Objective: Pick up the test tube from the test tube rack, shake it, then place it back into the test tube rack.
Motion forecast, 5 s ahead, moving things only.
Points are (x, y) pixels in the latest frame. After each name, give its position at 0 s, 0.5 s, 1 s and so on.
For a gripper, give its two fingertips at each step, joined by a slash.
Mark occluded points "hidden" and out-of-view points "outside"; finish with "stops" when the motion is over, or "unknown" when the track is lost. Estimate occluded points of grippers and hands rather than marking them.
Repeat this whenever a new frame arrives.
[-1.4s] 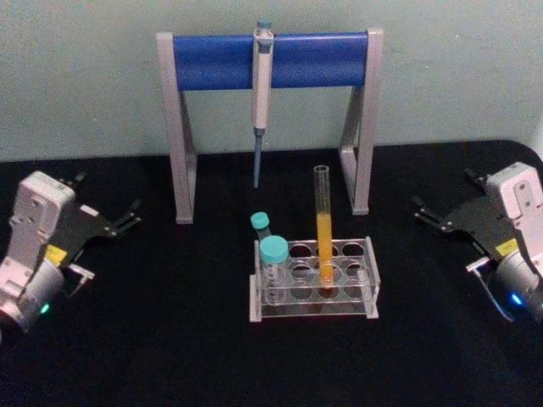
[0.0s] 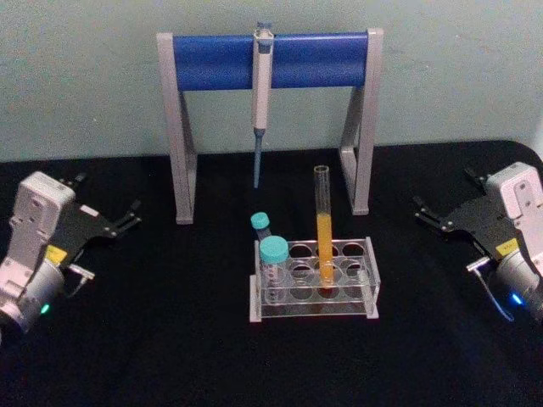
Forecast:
robot's right gripper: (422, 207)/(470, 180) (422, 207)/(470, 180) (422, 207)/(470, 180) (422, 207)/(470, 180) (423, 208)/(471, 181) (412, 227)/(458, 200) (369, 246)/(408, 215) (328, 249)/(364, 216) (307, 237)/(345, 209) (301, 231)/(339, 205) (302, 231)/(338, 206)

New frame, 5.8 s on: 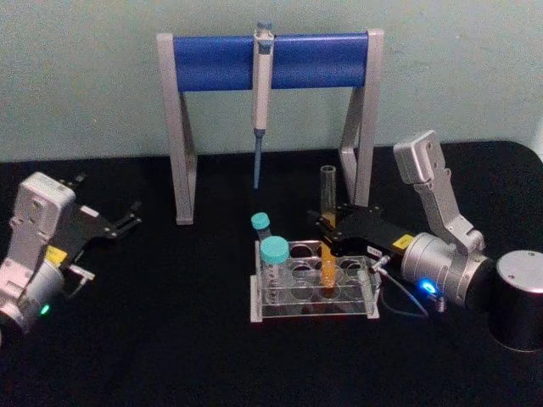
glass test tube with orange liquid: (328, 229) (328, 227) (329, 227) (333, 220) (337, 193) (330, 166) (352, 166) (355, 165) (351, 161) (348, 158) (358, 182)
robot's right gripper: (316, 222)/(326, 215) (316, 221)/(325, 215) (316, 218)/(326, 211) (321, 216)/(331, 208) (323, 181)/(334, 173) (315, 158)/(325, 150) (339, 160)/(350, 152) (335, 197)/(345, 189) (309, 171)/(320, 163) (330, 153)/(341, 146) (350, 185)/(360, 176)

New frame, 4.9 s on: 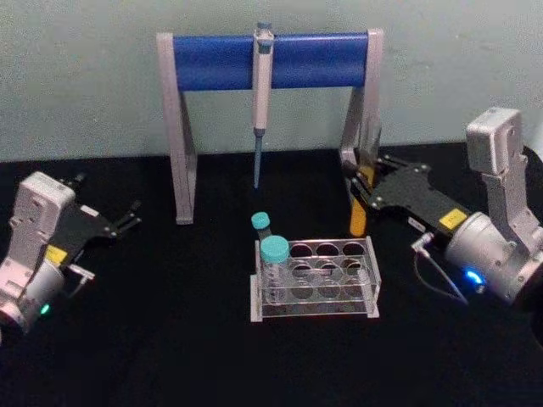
glass test tube with orange liquid: (365, 177) (328, 200) (321, 164) (336, 172) (351, 180) (350, 180) (323, 167) (323, 154) (327, 154) (328, 155) (328, 164)
robot's right gripper: (352, 174)/(363, 166) (312, 194)/(322, 185) (307, 156)/(318, 149) (319, 153)/(330, 145) (342, 157)/(353, 149) (331, 192)/(341, 183) (295, 171)/(305, 162) (311, 149)/(321, 142) (314, 149)/(325, 142) (314, 151)/(325, 143) (315, 159)/(326, 152)

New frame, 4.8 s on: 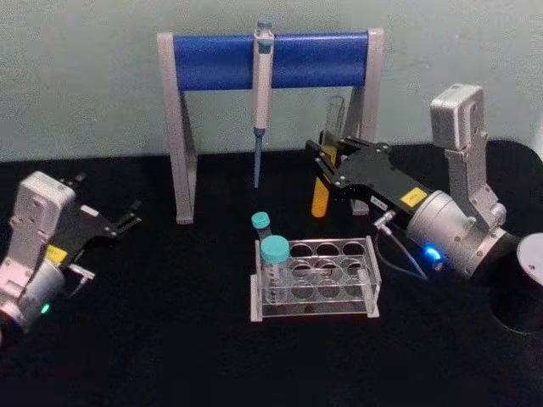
glass test tube with orange liquid: (327, 157) (330, 176) (332, 195) (334, 210) (335, 221) (334, 231) (334, 236) (330, 234) (324, 233) stops
robot's right gripper: (314, 153)/(325, 146) (317, 176)/(328, 168) (320, 193)/(331, 185) (321, 202)/(332, 195) (323, 214)/(333, 207) (323, 225)/(333, 218) (322, 231)/(332, 225) (322, 232)/(333, 224) (311, 238)/(342, 216) (306, 242)/(348, 213) (334, 235)/(377, 206)

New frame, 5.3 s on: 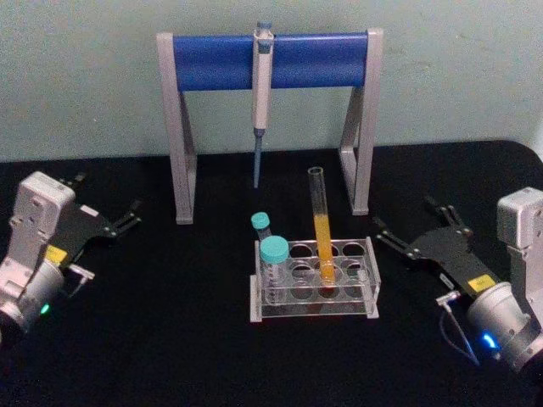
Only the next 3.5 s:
robot's right gripper: (382, 230)/(431, 210) (400, 252)/(450, 238) (394, 266)/(442, 251) stops

